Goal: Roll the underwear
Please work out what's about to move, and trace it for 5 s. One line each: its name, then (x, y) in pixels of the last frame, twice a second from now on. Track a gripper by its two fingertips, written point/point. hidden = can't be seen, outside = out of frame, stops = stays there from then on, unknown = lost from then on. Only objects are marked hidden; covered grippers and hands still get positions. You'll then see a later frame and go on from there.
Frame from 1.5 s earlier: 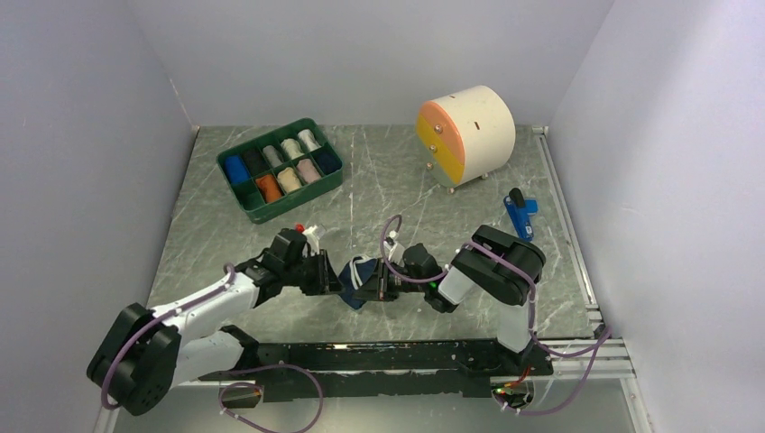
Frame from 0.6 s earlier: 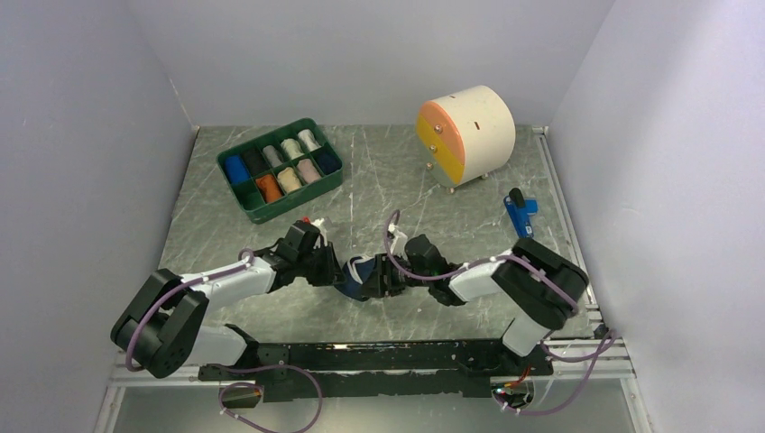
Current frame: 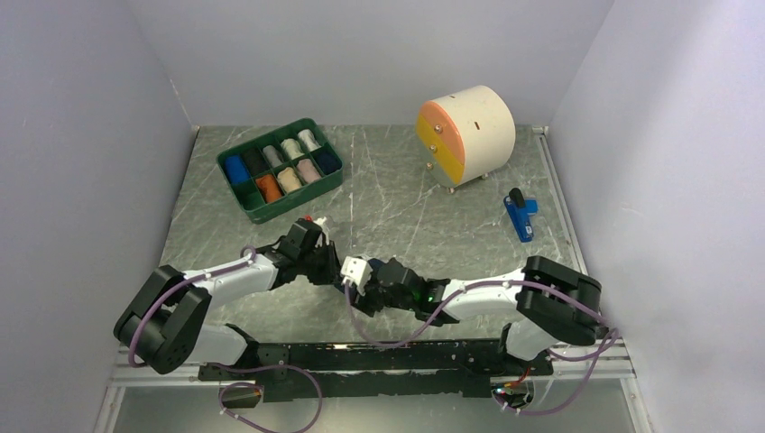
robot's left gripper: (344, 280)/(347, 279) (345, 280)/(348, 279) (339, 275)/(355, 270) (348, 277)/(358, 274) (351, 280)/(360, 278) (352, 276)/(362, 273) (353, 275)/(362, 272) (348, 272)/(368, 266) (352, 270)/(371, 263) stops
robot's right gripper: (348, 301)/(354, 282) (349, 295)/(351, 289) (355, 292)/(356, 290) (366, 285)/(367, 285) (368, 282)/(370, 281) (367, 275)/(377, 268) (364, 286)/(371, 274) (375, 274)/(376, 272) (378, 271)/(379, 270) (377, 271)/(382, 268) (364, 276)/(373, 263)

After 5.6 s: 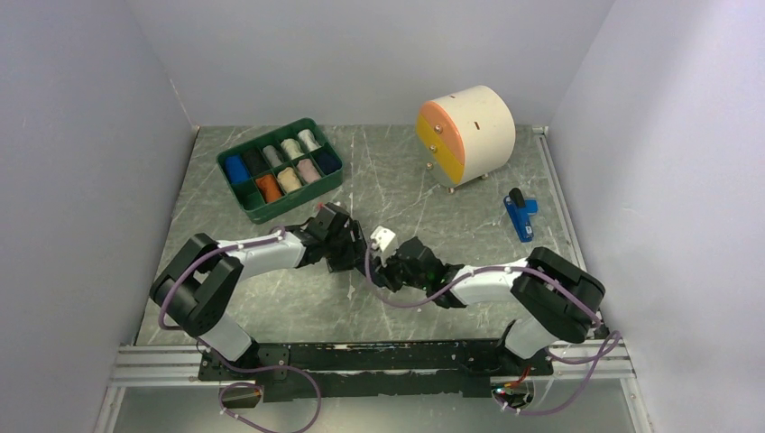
navy blue underwear: (374, 270) (378, 270) (378, 269) (379, 268) (381, 266) (387, 263) (391, 259) (387, 253) (349, 214) (273, 184) (255, 190)
robot's left gripper: (352, 266)/(372, 259) (361, 268)/(378, 260) (369, 265)/(377, 261) (369, 265)/(377, 261) (368, 264)/(386, 256) (378, 262)/(395, 253) (387, 260)/(393, 257) (391, 257)/(393, 257) (360, 222)/(361, 222) (271, 171)/(272, 171) (252, 187)/(253, 186)
robot's right gripper: (374, 274)/(375, 271) (378, 270)/(380, 270) (377, 265)/(384, 261) (374, 274)/(381, 267) (382, 265)/(384, 264) (390, 262)/(392, 262) (392, 263)/(395, 262) (401, 251)/(410, 249) (413, 240)/(424, 238) (407, 244)/(419, 240) (406, 248)/(419, 243)

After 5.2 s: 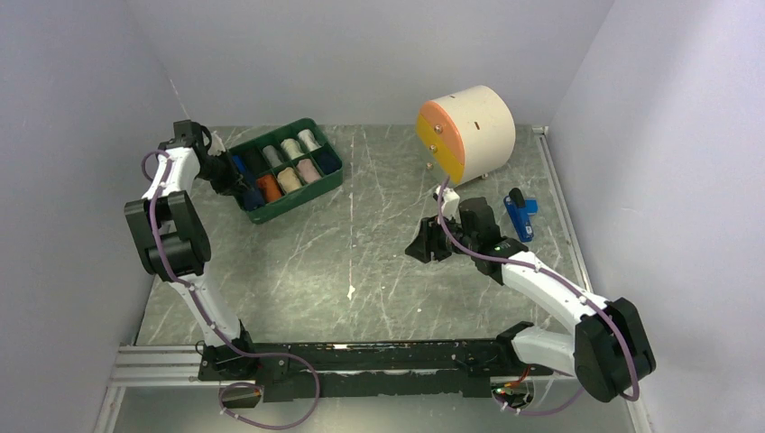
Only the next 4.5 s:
robot's left gripper: (252, 191)/(253, 190) (250, 199)/(252, 198) (251, 205)/(253, 203) (242, 204)/(252, 198) (235, 192)/(246, 185) (209, 151)/(239, 134) (256, 158)/(290, 152) (254, 192)/(290, 189) (246, 200)/(283, 195) (243, 201)/(279, 194)
robot's right gripper: (406, 250)/(418, 245) (406, 252)/(418, 247) (406, 253)/(418, 248) (406, 252)/(418, 247) (406, 252)/(418, 247) (407, 233)/(422, 228) (420, 189)/(451, 185) (431, 187)/(466, 187) stops

